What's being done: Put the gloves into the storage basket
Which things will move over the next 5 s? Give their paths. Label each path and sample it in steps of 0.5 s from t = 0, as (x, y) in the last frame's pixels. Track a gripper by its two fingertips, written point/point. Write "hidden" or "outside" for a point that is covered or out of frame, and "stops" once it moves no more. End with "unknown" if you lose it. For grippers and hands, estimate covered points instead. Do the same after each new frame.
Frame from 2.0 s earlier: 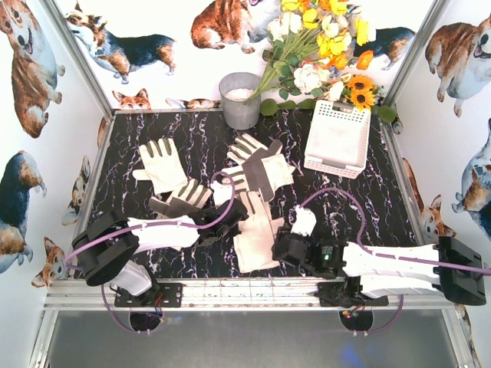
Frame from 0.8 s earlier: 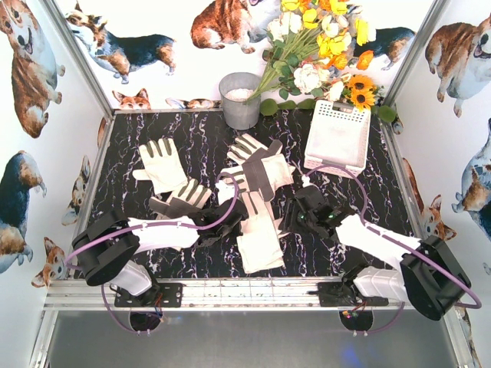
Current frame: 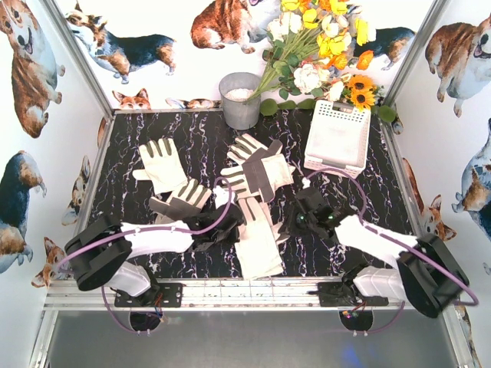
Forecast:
cream and grey work glove: (257, 238) (261, 245) (261, 245) (262, 246) (262, 246) (257, 246) (253, 246) stops
left gripper: (245, 224)/(239, 241) (243, 232)/(240, 248) (245, 232)/(242, 247) (245, 233)/(242, 248) (246, 234)/(243, 250) (244, 234)/(242, 250) (240, 239)/(238, 252) (236, 245)/(232, 255) stops
right gripper: (279, 232)/(290, 209) (287, 240)/(300, 215) (289, 246)/(304, 220) (291, 245)/(304, 219) (290, 245)/(302, 217) (290, 238)/(302, 209) (284, 240)/(297, 209) (275, 249)/(289, 219) (271, 255)/(283, 227) (267, 254)/(279, 226) (260, 251)/(275, 225)

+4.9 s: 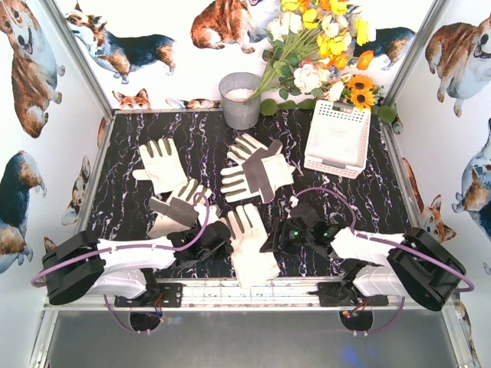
cream and grey work glove: (252, 244) (251, 244) (251, 243) (251, 242) (254, 238) (260, 225) (281, 186) (306, 156) (322, 144) (330, 133) (332, 131)
left gripper: (232, 246)/(230, 255) (232, 246)/(230, 255) (236, 248)/(231, 253) (239, 246)/(234, 249) (240, 241)/(238, 244) (247, 228)/(244, 231) (268, 189)/(265, 192) (294, 156)/(292, 160) (310, 143)/(305, 149) (304, 134)/(299, 145) (283, 135)/(282, 152)
right gripper: (260, 251)/(275, 223) (260, 253)/(272, 234) (261, 253)/(267, 245) (262, 252)/(265, 248) (264, 247)/(267, 244) (271, 235)/(274, 232) (291, 201)/(294, 198) (312, 172)/(315, 169) (326, 159)/(329, 156) (335, 145)/(338, 143) (337, 140)/(340, 138)

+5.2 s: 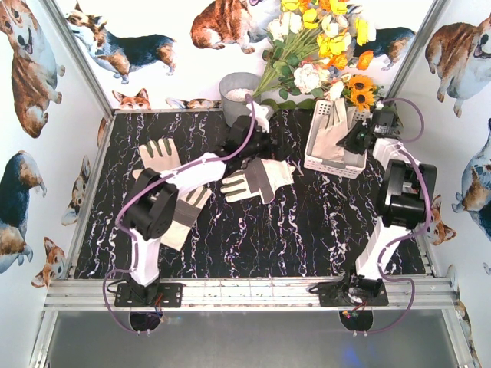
cream and grey work glove: (178, 214) (178, 214) (178, 214) (178, 214) (178, 214) (178, 214) (178, 214) (180, 211) (200, 223) (232, 238) (239, 242)
left gripper: (274, 141)/(274, 159) (266, 145)/(269, 169) (259, 149)/(263, 177) (250, 150)/(256, 178) (234, 156)/(241, 181) (193, 176)/(201, 201) (166, 186)/(176, 209) (166, 194)/(173, 209) (183, 212)/(187, 224) (214, 230)/(216, 244) (224, 234)/(227, 251)
right gripper: (336, 144)/(339, 142) (335, 149)/(338, 147) (331, 152)/(339, 144) (336, 141)/(349, 120) (338, 145)/(354, 120) (326, 162)/(344, 136) (305, 198)/(325, 174) (303, 211)/(324, 185) (303, 217)/(322, 190) stops

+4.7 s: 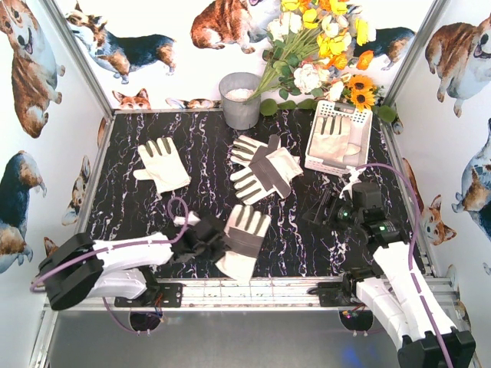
cream and grey work glove: (163, 165) (163, 165) (163, 165) (163, 165) (163, 165) (163, 165) (163, 165) (163, 165) (162, 165) (154, 168) (167, 192)
left gripper: (225, 235)/(226, 250) (224, 234)/(228, 251) (211, 225)/(231, 249) (204, 205)/(230, 238) (185, 182)/(206, 214) (156, 158)/(174, 186) (139, 159)/(150, 177) (140, 172)/(144, 178) (136, 171)/(138, 176) (129, 167)/(130, 171) (161, 179)/(164, 183)
right gripper: (303, 217)/(324, 192) (303, 216)/(323, 190) (301, 213)/(324, 187) (291, 206)/(312, 180) (285, 202)/(303, 175) (281, 199)/(298, 171) (284, 199)/(300, 170) (289, 201)/(306, 172) (289, 206)/(306, 176) (291, 206)/(309, 177) (295, 210)/(313, 181)

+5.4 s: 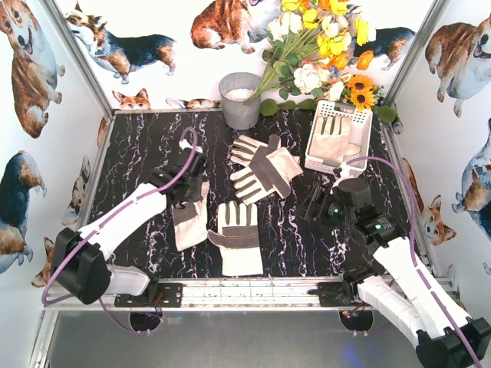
cream and grey work glove: (190, 215) (195, 215) (196, 215) (196, 215) (196, 215) (197, 216) (262, 233) (286, 240) (288, 237) stops
left gripper: (197, 195)/(200, 199) (208, 185)/(208, 197) (163, 179)/(170, 197) (171, 189)/(180, 204) (173, 198)/(181, 210) (162, 181)/(171, 195) (163, 179)/(175, 207) (179, 190)/(198, 218) (194, 199)/(211, 227) (207, 217)/(216, 237) (213, 230)/(215, 235)
right gripper: (298, 214)/(317, 186) (279, 220)/(291, 191) (234, 219)/(244, 187) (216, 213)/(225, 184) (204, 211)/(209, 202) (201, 194)/(205, 189) (268, 217)/(272, 213) (297, 234)/(300, 230) (299, 234)/(301, 229) (299, 230)/(302, 213) (297, 227)/(302, 195)

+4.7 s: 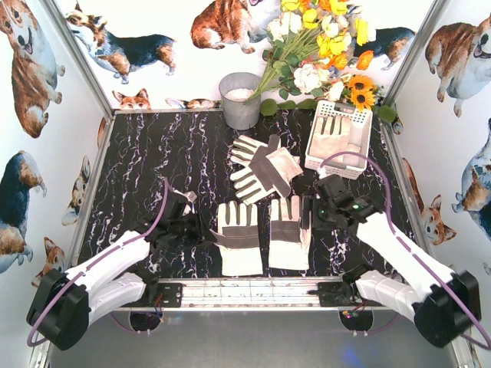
cream and grey work glove: (239, 239) (233, 235) (232, 235) (229, 235) (218, 228) (219, 232) (218, 234) (230, 232) (233, 234) stops
cream and grey work glove: (289, 234) (289, 234) (289, 234) (289, 234) (283, 239) (266, 243) (245, 239) (242, 238) stops
left gripper: (213, 235)/(216, 241) (213, 226)/(215, 231) (213, 225)/(215, 230) (210, 224)/(213, 228) (209, 217)/(211, 221) (209, 219)/(212, 223) (217, 222)/(220, 226) (242, 224)/(244, 228) (247, 222)/(251, 230) (235, 200)/(252, 226) (215, 193)/(233, 218)
right gripper: (300, 228)/(304, 196) (295, 226)/(300, 195) (289, 228)/(292, 197) (295, 231)/(301, 203) (296, 239)/(300, 227) (280, 243)/(284, 235) (260, 239)/(263, 232) (254, 238)/(259, 231) (253, 236)/(261, 220) (262, 233)/(273, 205) (267, 232)/(279, 201)

